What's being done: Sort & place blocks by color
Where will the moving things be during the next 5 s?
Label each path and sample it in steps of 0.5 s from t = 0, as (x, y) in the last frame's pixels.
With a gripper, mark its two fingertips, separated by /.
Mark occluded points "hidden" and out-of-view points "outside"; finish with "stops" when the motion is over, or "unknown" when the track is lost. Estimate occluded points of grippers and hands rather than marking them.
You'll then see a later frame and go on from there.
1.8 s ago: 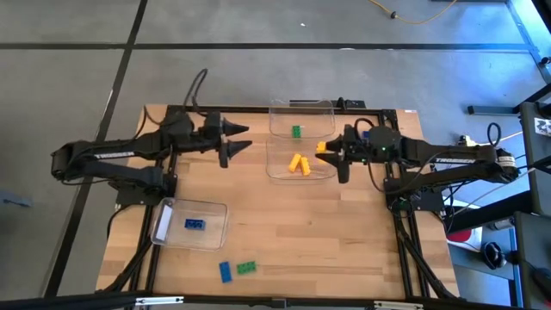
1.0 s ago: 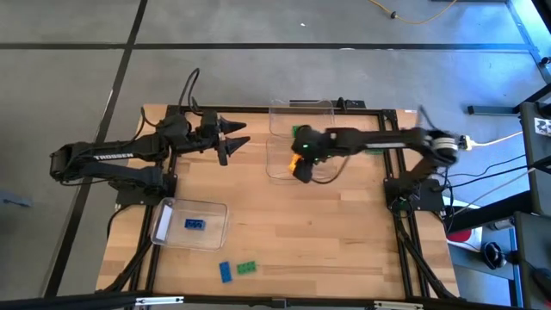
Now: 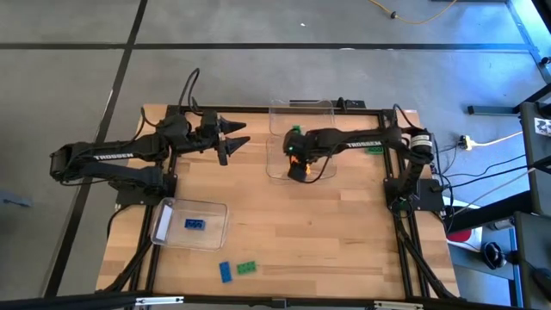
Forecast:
robot's right gripper: (294, 166)/(299, 155) (308, 165)/(314, 150) (317, 147)/(322, 137) (333, 124)/(346, 124) (354, 136)/(369, 144) (369, 146)/(377, 160) (369, 143)/(374, 159) (372, 142)/(378, 157) (375, 143)/(382, 157) (370, 146)/(382, 158) (361, 148)/(376, 155)

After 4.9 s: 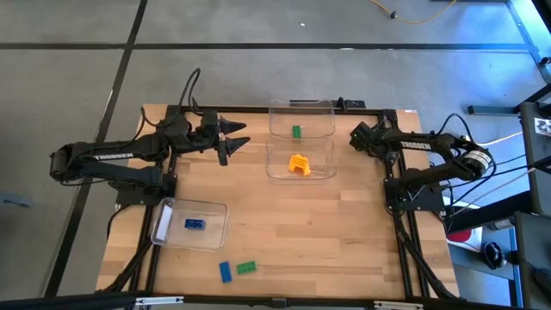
green block: hidden hidden hidden hidden hidden (343, 123) (317, 119) (316, 119) (301, 105) hidden hidden
robot's right gripper: (363, 147)/(377, 155) (359, 147)/(374, 155) (360, 143)/(373, 152) (366, 144)/(379, 155) (367, 147)/(373, 151) (338, 125)/(344, 124) (314, 126)/(316, 119) (314, 125)/(316, 118) (298, 110)/(304, 107) (301, 129)/(308, 127) (302, 131)/(310, 129)

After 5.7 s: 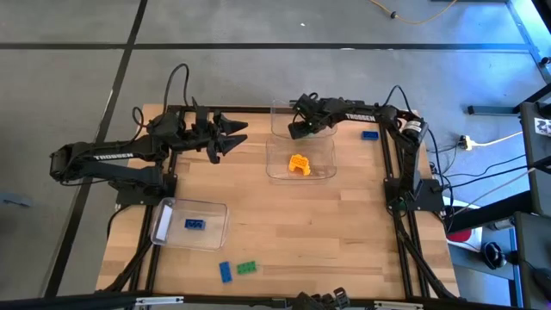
robot's left gripper: (248, 125)/(247, 135) (248, 125)/(247, 135) (249, 127)/(247, 139) (249, 127)/(247, 139) (248, 125)/(249, 135) (248, 125)/(249, 136) (248, 124)/(249, 136) (248, 123)/(249, 135) (249, 128)/(249, 140) (250, 134)/(248, 147) (250, 135)/(248, 146)
robot's right gripper: (302, 131)/(310, 129) (302, 131)/(310, 128) (301, 131)/(315, 126) (303, 123)/(316, 112) (322, 137)/(330, 126) (333, 140)/(333, 127) (333, 139)/(333, 127) (343, 103)/(355, 108) (357, 118)/(371, 130) (367, 122)/(375, 137) (365, 127)/(372, 141)

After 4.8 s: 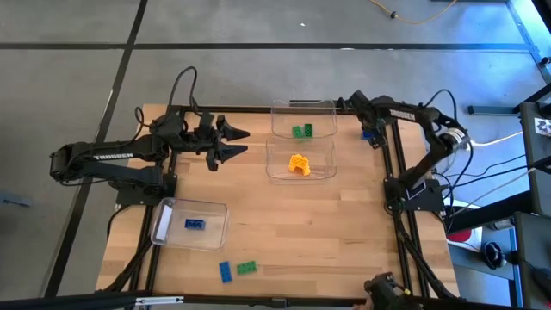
robot's right gripper: (366, 125)/(373, 140) (365, 131)/(373, 145) (366, 130)/(375, 143) (364, 130)/(376, 140) (356, 132)/(371, 140) (356, 131)/(366, 144) (363, 132)/(369, 146) (375, 139)/(384, 152) (362, 142)/(379, 142) (359, 145)/(374, 142) (357, 148)/(367, 145)

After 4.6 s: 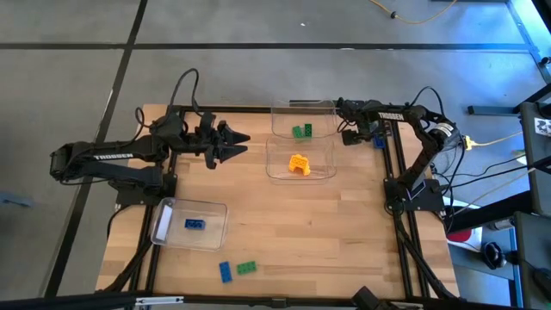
blue block: (378, 140) (377, 140) (376, 140) (376, 140) (376, 140) (376, 140) (375, 141) (373, 143) (362, 155) hidden (353, 164)
robot's right gripper: (358, 146)/(373, 143) (357, 148)/(367, 146) (365, 137)/(373, 136) (373, 140)/(381, 139) (367, 133)/(375, 133) (375, 138)/(384, 138) (369, 144)/(377, 144) (364, 147)/(373, 146) (355, 161)/(363, 159) (351, 173)/(359, 170) (356, 173)/(368, 166)

